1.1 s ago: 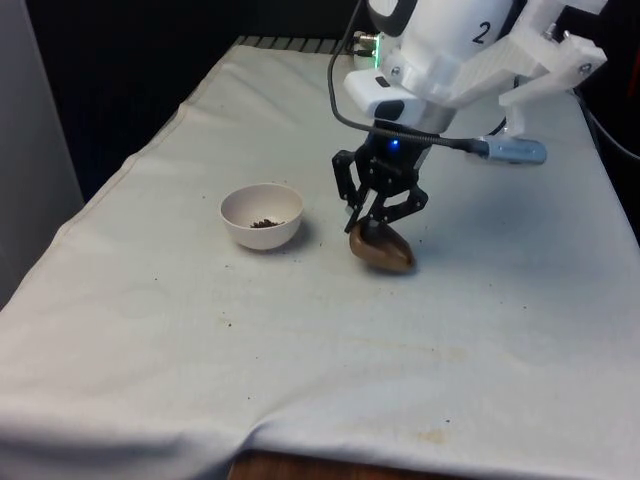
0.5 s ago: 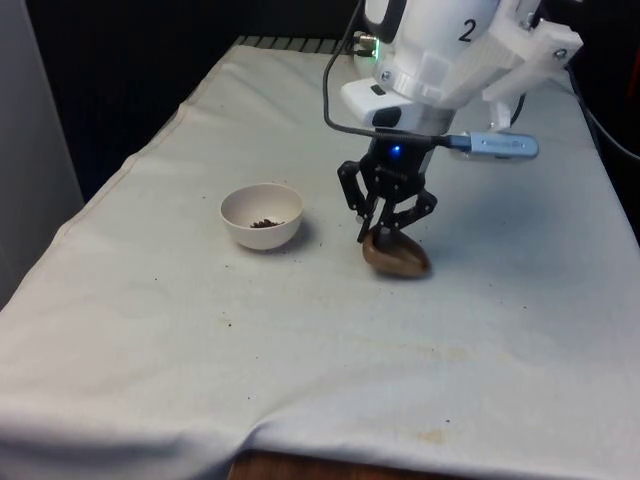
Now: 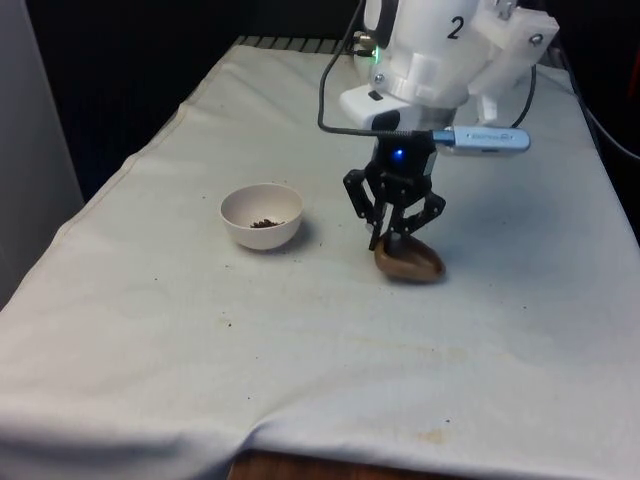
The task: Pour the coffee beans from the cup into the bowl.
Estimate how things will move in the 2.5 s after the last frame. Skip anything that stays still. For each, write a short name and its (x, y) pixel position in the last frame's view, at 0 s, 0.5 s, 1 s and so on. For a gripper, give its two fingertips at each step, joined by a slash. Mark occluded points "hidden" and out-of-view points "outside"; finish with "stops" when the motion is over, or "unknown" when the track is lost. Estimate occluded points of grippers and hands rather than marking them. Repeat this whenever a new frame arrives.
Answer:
brown wooden cup: (408, 258) (422, 261) (430, 263) (432, 265) stops
robot gripper: (372, 249)/(388, 253) (384, 256)/(399, 259) (392, 260)/(406, 261) (388, 252)/(415, 255) (378, 237)/(426, 243) (368, 222)/(437, 230)

